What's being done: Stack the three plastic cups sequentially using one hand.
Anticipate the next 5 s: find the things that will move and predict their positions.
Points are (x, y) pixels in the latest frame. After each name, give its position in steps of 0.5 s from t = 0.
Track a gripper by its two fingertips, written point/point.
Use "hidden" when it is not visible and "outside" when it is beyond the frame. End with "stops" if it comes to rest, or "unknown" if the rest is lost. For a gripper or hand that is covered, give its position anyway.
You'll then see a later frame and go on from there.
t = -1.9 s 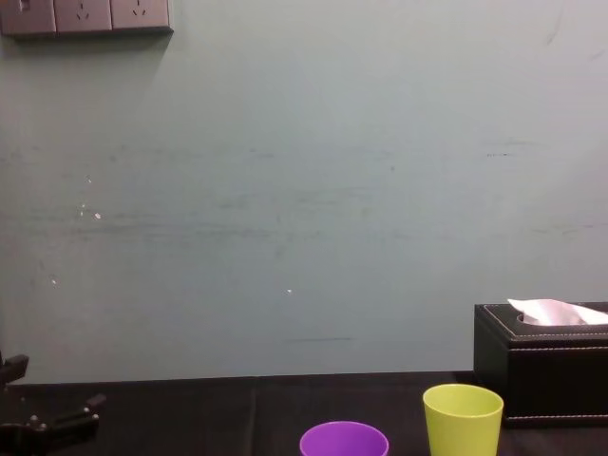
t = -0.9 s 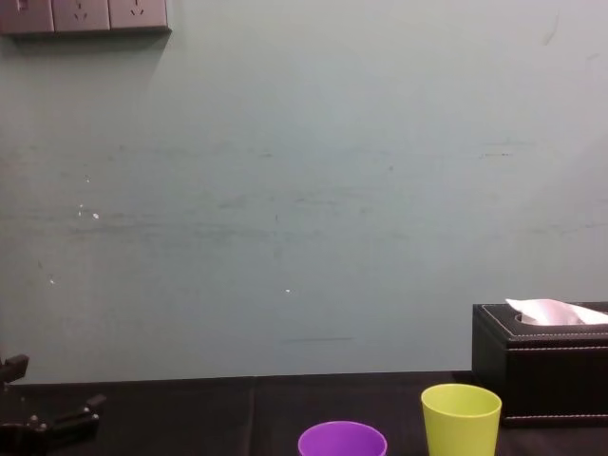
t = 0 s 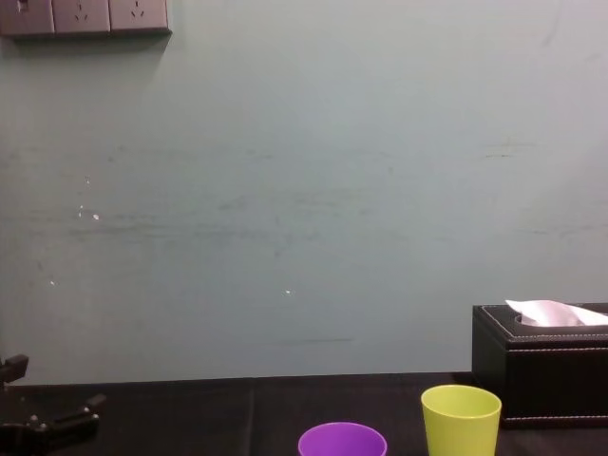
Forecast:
blue plastic cup: hidden hidden (541, 421) (522, 379) (493, 342) (473, 336) (465, 344) (463, 354) (461, 368) (462, 393) (463, 421)
right gripper: outside outside (509, 437)/(540, 408) (491, 386)/(524, 362) (462, 340)/(496, 322) (443, 334)/(477, 317) (435, 342)/(469, 325) (433, 353)/(467, 335) (431, 367)/(465, 348) (428, 371)/(471, 347) (426, 371)/(480, 342)

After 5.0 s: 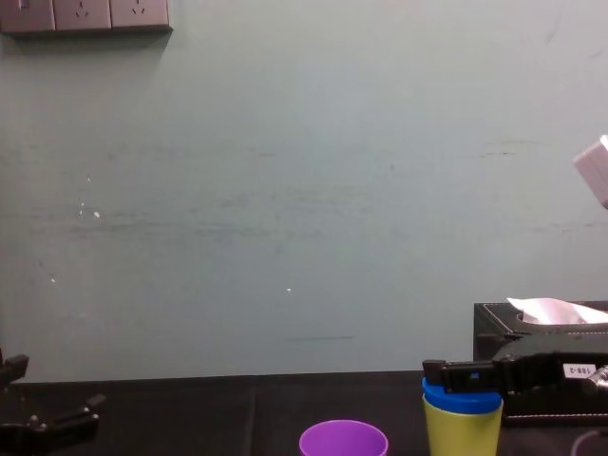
right gripper: (426, 371)/(480, 342) (435, 373)/(487, 340) (470, 454)/(497, 425) outside outside (385, 454)/(424, 454) (357, 454)/(402, 454) (334, 454)/(382, 451) (310, 454)/(360, 450) (297, 454)/(348, 450) (303, 454)/(344, 454)

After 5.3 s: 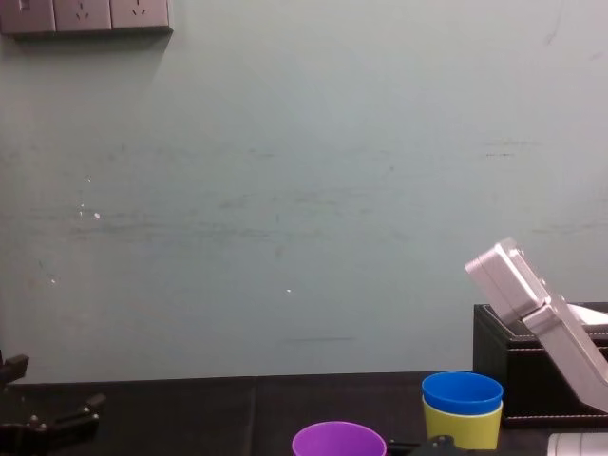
purple plastic cup: (339, 452) (344, 446) (383, 386) (423, 331) (450, 322) (458, 330) (461, 335) (461, 337) (462, 342) (464, 352) (464, 375)
right gripper: (306, 454)/(342, 454) (312, 454)/(346, 450) (356, 394)/(389, 369) (397, 330)/(429, 311) (423, 318)/(455, 302) (432, 326)/(464, 310) (435, 330)/(467, 314) (435, 334)/(467, 317) (436, 340)/(469, 323) (438, 352)/(471, 333) (437, 358)/(476, 337)

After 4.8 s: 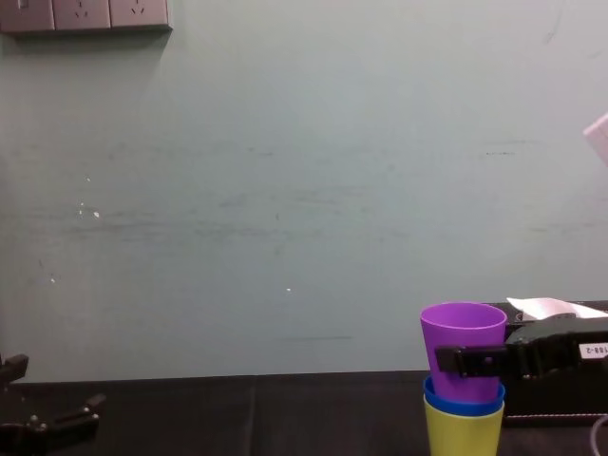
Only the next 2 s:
purple plastic cup: (465, 358) (464, 401) (464, 409) stops
right gripper: (439, 358)/(471, 339) (435, 359)/(482, 334) (436, 362)/(485, 333) (515, 376)/(547, 346) (594, 389)/(606, 359)

